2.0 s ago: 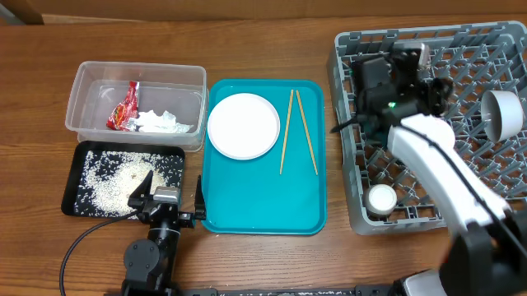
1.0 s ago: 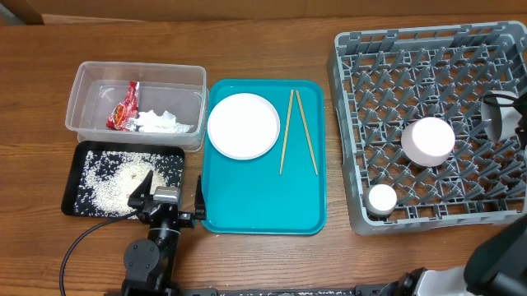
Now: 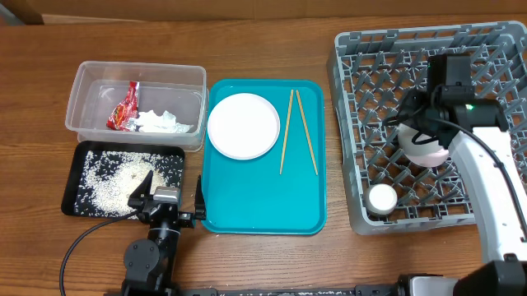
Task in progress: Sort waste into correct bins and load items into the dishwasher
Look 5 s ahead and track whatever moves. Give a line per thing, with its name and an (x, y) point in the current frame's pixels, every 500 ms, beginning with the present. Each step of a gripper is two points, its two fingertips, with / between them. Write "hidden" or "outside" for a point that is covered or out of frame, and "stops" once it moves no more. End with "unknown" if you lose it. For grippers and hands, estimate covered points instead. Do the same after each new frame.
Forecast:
wooden chopstick: (287, 132) (287, 132) (287, 132) (281, 132) (280, 132) (281, 130) (282, 130) (282, 130) (282, 130) (295, 105) hidden
robot's right gripper: (416, 115)/(416, 115) (308, 137)/(326, 136) (287, 146)/(300, 145) (293, 148)/(301, 147) (305, 136)/(315, 133) (308, 142)/(308, 141) (363, 91)/(363, 91) (330, 116)/(348, 113) (283, 148)/(296, 144) (300, 151)/(300, 151) (362, 99)/(362, 99)

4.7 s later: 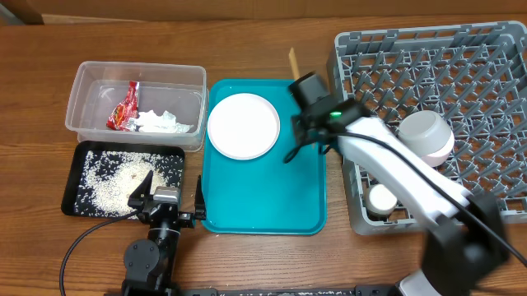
pale pink plate: (244, 126) (244, 126) (244, 126) (244, 126) (245, 129) (292, 104) (391, 53) (409, 59) (393, 71) (389, 75) (389, 75)
robot's right gripper: (312, 125)/(312, 125) (365, 122)/(365, 122) (325, 120)/(346, 116) (272, 123)/(288, 122) (281, 137)/(283, 137) (305, 105)/(305, 105) (455, 76)/(455, 76) (431, 76)/(431, 76) (382, 77)/(409, 77) (305, 126)/(352, 108) (373, 140)/(429, 127)

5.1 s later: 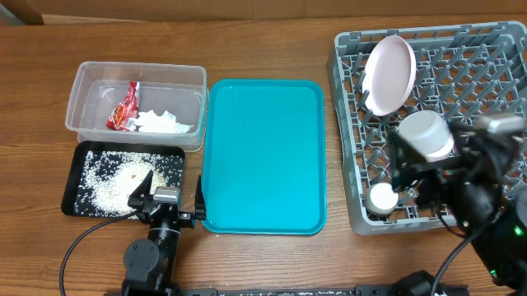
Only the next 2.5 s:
robot's right gripper: (391, 131)/(449, 122) (374, 166)/(419, 161) stops

